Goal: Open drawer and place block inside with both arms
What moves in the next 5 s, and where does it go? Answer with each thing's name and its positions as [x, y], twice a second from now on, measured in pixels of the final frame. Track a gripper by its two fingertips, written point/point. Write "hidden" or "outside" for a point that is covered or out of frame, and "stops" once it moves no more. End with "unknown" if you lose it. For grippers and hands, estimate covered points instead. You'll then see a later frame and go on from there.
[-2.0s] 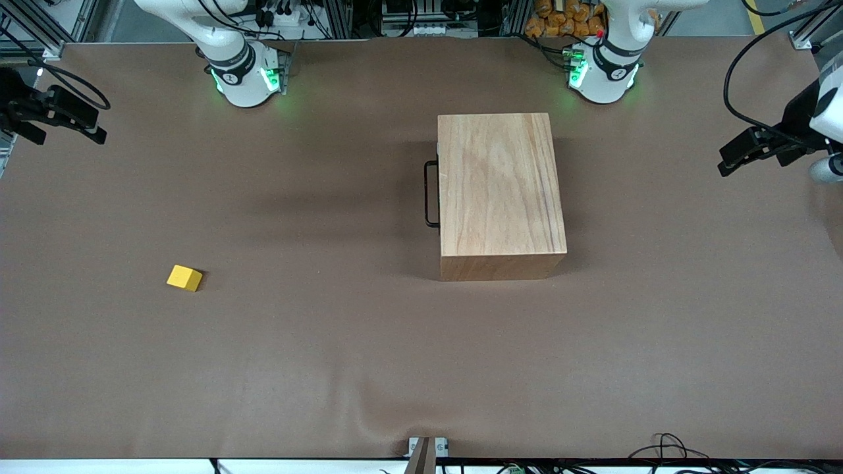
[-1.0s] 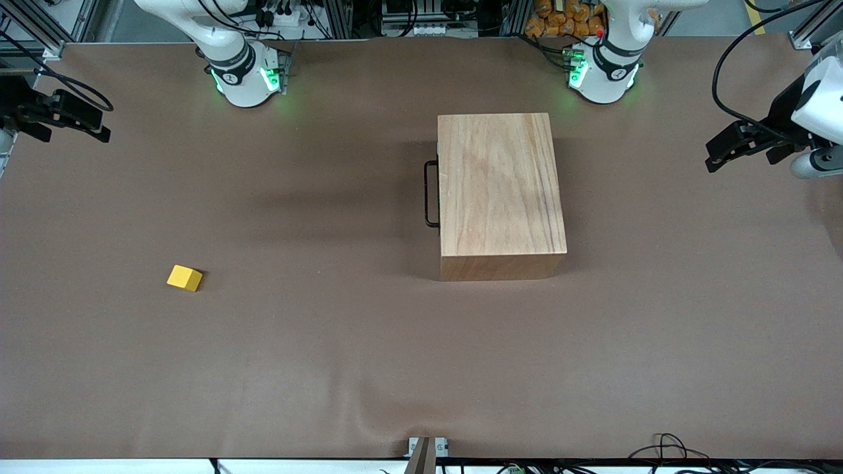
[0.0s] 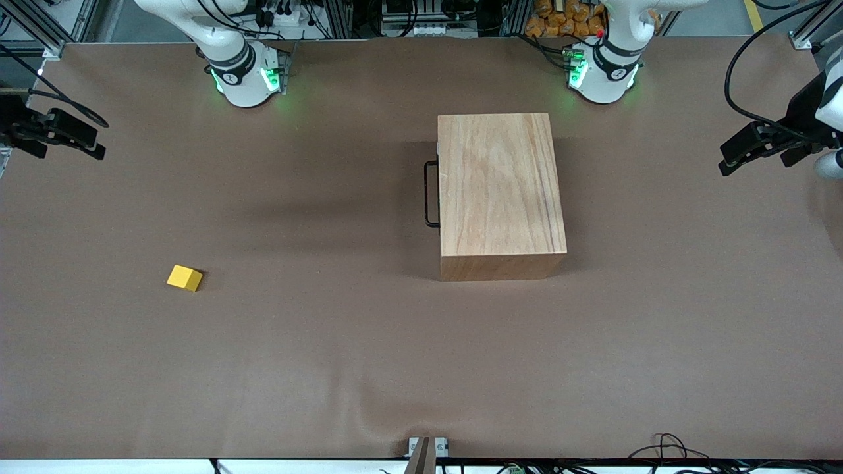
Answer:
robot's left gripper: [725, 171]/[782, 162] [726, 171]/[783, 162] [724, 174]/[781, 165] [712, 178]/[768, 170] [706, 176]/[761, 170] [710, 176]/[765, 169] [710, 178]/[766, 170] [684, 178]/[739, 171] [535, 184]/[587, 176] [437, 209]/[484, 199] [393, 215]/[439, 211]
robot's right gripper: [48, 153]/[102, 154] [37, 151]/[90, 154] [37, 155]/[89, 159] [37, 177]/[83, 185] [50, 205]/[95, 211] [58, 210]/[102, 217] [72, 217]/[114, 225] [75, 218]/[117, 225] [77, 218]/[119, 226] [92, 226]/[131, 233] [98, 232]/[137, 239]

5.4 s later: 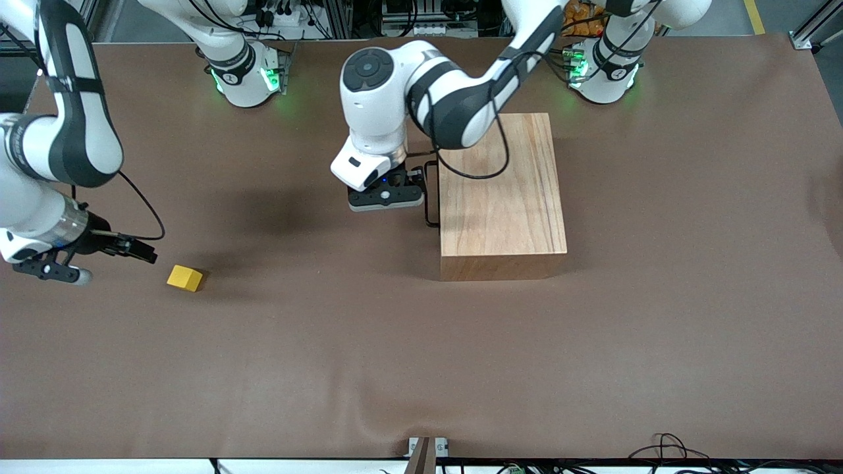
yellow block: [184, 278] [184, 278] [184, 278] [184, 278] [184, 278] [184, 278] [184, 278] [184, 278] [185, 278] [179, 276] [175, 259]
wooden drawer with black handle: [494, 195] [494, 195] [494, 195] [494, 195] [491, 195] [483, 195] [472, 195] [465, 195] stops
robot's left gripper: [367, 205]/[409, 201] [386, 203]/[421, 194] [393, 205]/[428, 193] [399, 204]/[433, 192] [391, 208]/[425, 197] [379, 206]/[414, 197] [367, 205]/[403, 197] [352, 199]/[389, 192] [351, 197]/[388, 189] [361, 202]/[397, 193] [362, 202]/[398, 193]
robot's right gripper: [116, 252]/[153, 259] [133, 277]/[167, 285] [155, 278]/[187, 285] [164, 272]/[195, 280] [174, 277]/[204, 284] [173, 277]/[204, 284] [160, 277]/[191, 285] [162, 275]/[193, 283] [171, 276]/[198, 284] [174, 280]/[191, 286] [164, 247]/[182, 253]

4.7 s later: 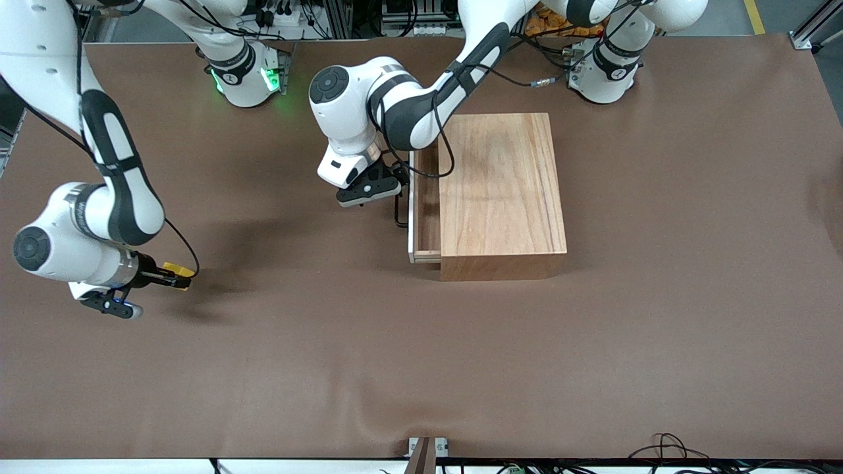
yellow block: [175, 275] [175, 250] [179, 243] [185, 246] [189, 248] [190, 248] [194, 247] [234, 240] [275, 232] [343, 202] [388, 194]
wooden drawer with black handle: [465, 195] [465, 195] [459, 195] [450, 195] [439, 195] stops
robot's left gripper: [361, 202]/[397, 193] [363, 204]/[399, 194] [361, 205]/[396, 197] [347, 204]/[383, 198] [336, 201]/[373, 195] [330, 197]/[367, 193] [319, 179]/[361, 174] [424, 188]/[474, 175] [630, 219]/[685, 202] [738, 192]/[792, 177] [773, 168]/[830, 157]
robot's right gripper: [169, 276]/[186, 281] [163, 238]/[180, 245] [184, 244]/[199, 254] [184, 244]/[199, 255] [185, 244]/[200, 255] [186, 244]/[200, 255] [186, 245]/[201, 255] [187, 244]/[202, 255] [257, 239]/[276, 245] [334, 197]/[356, 200] [377, 195]/[400, 195]

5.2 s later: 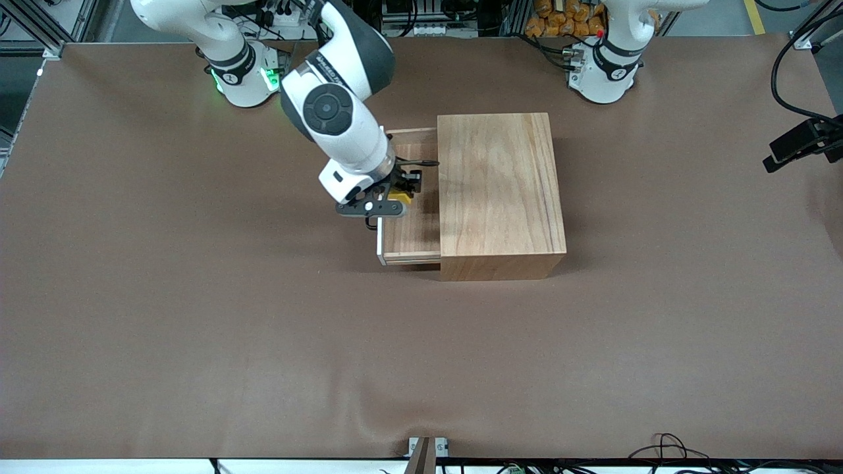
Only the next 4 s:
robot's left gripper: [770, 168]/[827, 158] [768, 168]/[826, 158] [761, 162]/[821, 152] [763, 162]/[823, 152] [770, 166]/[830, 155] [771, 171]/[830, 160] [736, 165]/[798, 164] [717, 158]/[778, 161] [718, 158]/[779, 161]
robot's right gripper: [388, 192]/[411, 192] [397, 200]/[419, 200] [385, 203]/[423, 202] [323, 206]/[366, 205] [217, 203]/[262, 198] [139, 188]/[187, 185] [84, 170]/[133, 167] [77, 158]/[127, 160] [49, 150]/[102, 153]

